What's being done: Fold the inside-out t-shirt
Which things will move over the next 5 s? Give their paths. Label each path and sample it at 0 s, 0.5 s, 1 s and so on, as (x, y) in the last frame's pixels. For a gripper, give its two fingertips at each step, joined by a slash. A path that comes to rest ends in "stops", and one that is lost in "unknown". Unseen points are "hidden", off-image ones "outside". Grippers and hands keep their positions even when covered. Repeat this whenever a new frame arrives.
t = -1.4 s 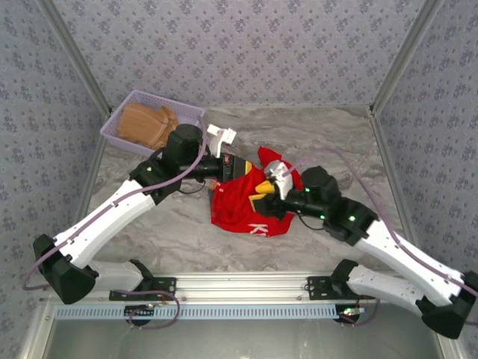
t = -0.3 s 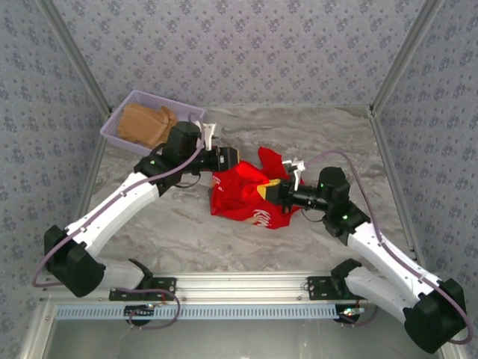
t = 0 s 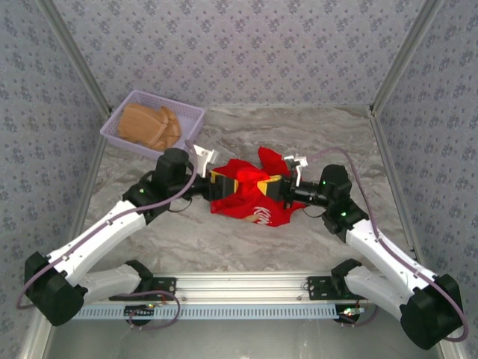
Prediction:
red t-shirt: (255, 190) (257, 190) (258, 190) (259, 191) (260, 191) (259, 176) (257, 176) (255, 193) stops
robot's left gripper: (227, 179)/(237, 183) (242, 185)/(248, 191) (243, 187)/(243, 187) (238, 197)/(238, 197) (238, 201)/(238, 201) (227, 175)/(227, 175) (242, 199)/(242, 199) (242, 229)/(242, 229) (240, 224)/(240, 224) (235, 210)/(246, 217) (245, 205)/(245, 205)
robot's right gripper: (259, 184)/(259, 183) (260, 182)/(260, 182) (273, 182)/(276, 181) (269, 177)/(280, 173) (235, 186)/(246, 189) (258, 142)/(258, 142) (281, 190)/(282, 190) (271, 207)/(283, 206) (276, 210)/(283, 209) (278, 210)/(279, 210) (280, 208)/(280, 208)

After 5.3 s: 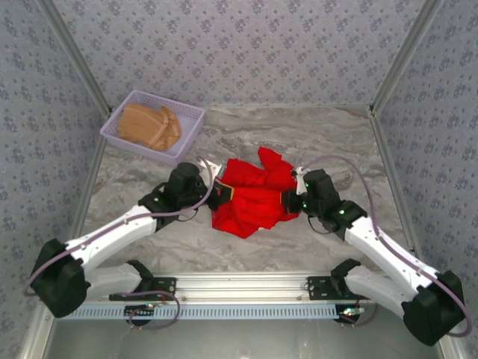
red t-shirt: (255, 193) (255, 194) (255, 194) (255, 193) (255, 193) (252, 191) (252, 191) (257, 191) (272, 188) (288, 188) (283, 190)
robot's left gripper: (233, 190)/(233, 190) (225, 187)/(234, 189) (244, 209)/(255, 217) (252, 209)/(252, 210) (222, 219)/(222, 219) (212, 211)/(212, 211) (213, 208)/(213, 208) (223, 186)/(223, 186) (290, 194)/(290, 194) (244, 182)/(256, 189) (224, 177)/(239, 178)
robot's right gripper: (282, 196)/(283, 196) (276, 194)/(277, 194) (274, 196)/(274, 196) (276, 196)/(276, 196) (272, 213)/(278, 213) (258, 212)/(268, 210) (255, 219)/(258, 218) (278, 175)/(278, 175) (329, 140)/(329, 140) (347, 158)/(347, 159) (341, 165)/(341, 165)

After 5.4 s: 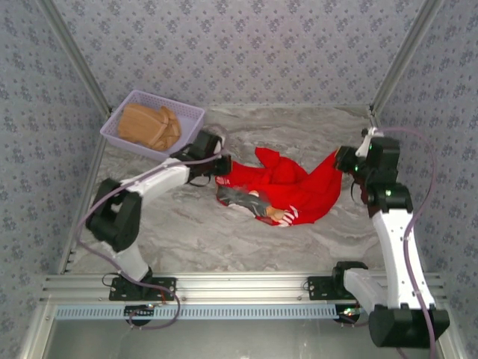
red t-shirt: (282, 188) (282, 152) (276, 172) (273, 184) (272, 185) (272, 184) (271, 183) (270, 182) (267, 187) stops
robot's left gripper: (229, 167)/(229, 167) (206, 152)/(207, 152) (200, 196)/(215, 196) (209, 186)/(226, 186) (217, 180)/(221, 180) (214, 182)/(227, 184) (222, 184)/(226, 185) (197, 168)/(197, 168) (190, 209)/(199, 209) (195, 200)/(209, 201) (197, 190)/(215, 196)
robot's right gripper: (341, 150)/(341, 151) (361, 102)/(362, 102) (349, 159)/(349, 160) (341, 160)/(342, 160) (337, 160)/(338, 160) (337, 161)/(338, 161) (337, 161)/(337, 161) (339, 161)/(339, 161) (340, 170)/(340, 170) stops

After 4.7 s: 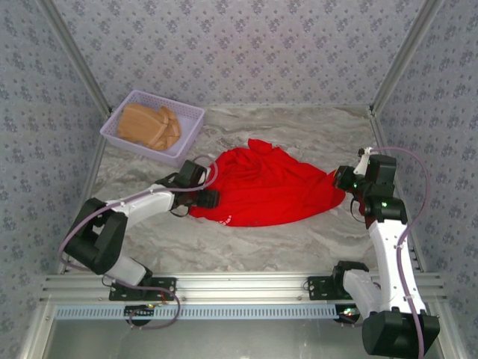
red t-shirt: (265, 188) (265, 188) (265, 188) (264, 177) (263, 167) (263, 172) (267, 99) (278, 105) (279, 145) (279, 185) (285, 170)
robot's left gripper: (197, 196)/(215, 199) (200, 188)/(216, 195) (206, 186)/(206, 186) (201, 177)/(201, 177) (165, 123)/(165, 123) (151, 109)/(151, 109) (151, 25)/(151, 25) (179, 112)/(179, 112) (198, 226)/(198, 226) (194, 223)/(194, 223) (194, 222)/(194, 222)
robot's right gripper: (339, 171)/(339, 171) (337, 171)/(337, 171) (337, 171)/(337, 171) (337, 168)/(337, 168) (372, 114)/(373, 114) (392, 102)/(392, 102) outside (386, 95)/(387, 96) (352, 203)/(352, 203) (350, 205)/(351, 206) (350, 210)/(351, 211)

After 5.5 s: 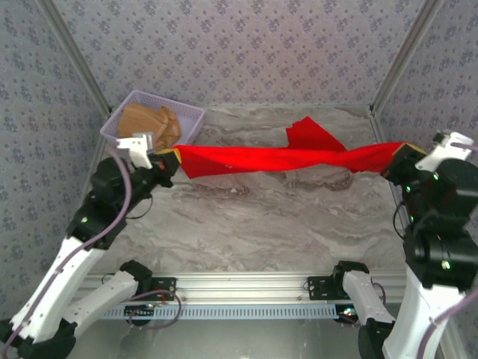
red t-shirt: (290, 154) (285, 180) (280, 144) (297, 95) (281, 152) (288, 175) (287, 175) (286, 178) (286, 179) (282, 176) (275, 171)
robot's left gripper: (177, 151)/(177, 151) (155, 119)/(155, 119) (170, 61)/(170, 61) (175, 35)/(175, 35) (207, 199)/(207, 199) (214, 214)/(214, 214) (199, 225)/(199, 225) (185, 225)/(197, 223) (208, 171)/(224, 170) (220, 158)/(235, 158) (212, 149)/(226, 148)
robot's right gripper: (406, 146)/(407, 146) (460, 124)/(461, 124) (413, 25)/(414, 25) (436, 13)/(437, 13) (358, 192)/(359, 193) (357, 208)/(358, 208) (370, 217)/(370, 217) (363, 216)/(371, 230) (318, 169)/(340, 180) (306, 156)/(323, 164) (294, 143)/(309, 151)

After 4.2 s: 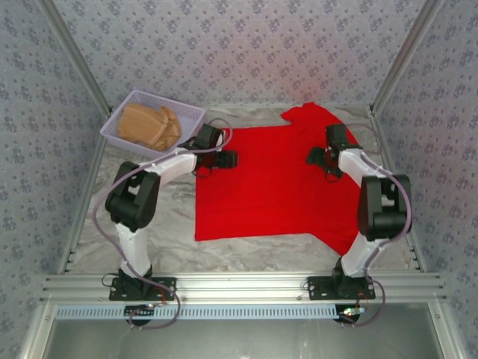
red t-shirt: (286, 179) (279, 174) (272, 168) stops
robot's left gripper: (218, 161)/(233, 160) (217, 155)/(231, 155) (208, 143)/(222, 142) (211, 146)/(226, 144) (221, 169)/(236, 169) (212, 179)/(228, 179) (207, 184)/(223, 185) (205, 185)/(222, 185) (206, 186)/(222, 187) (208, 185)/(224, 185) (211, 183)/(227, 184)
robot's right gripper: (312, 160)/(332, 169) (302, 151)/(318, 159) (287, 142)/(302, 149) (295, 158)/(315, 165) (298, 225)/(314, 225) (308, 229)/(309, 228) (303, 225)/(303, 225) (305, 226)/(316, 229) (322, 240)/(333, 247) (321, 244)/(331, 251) (320, 242)/(328, 250)

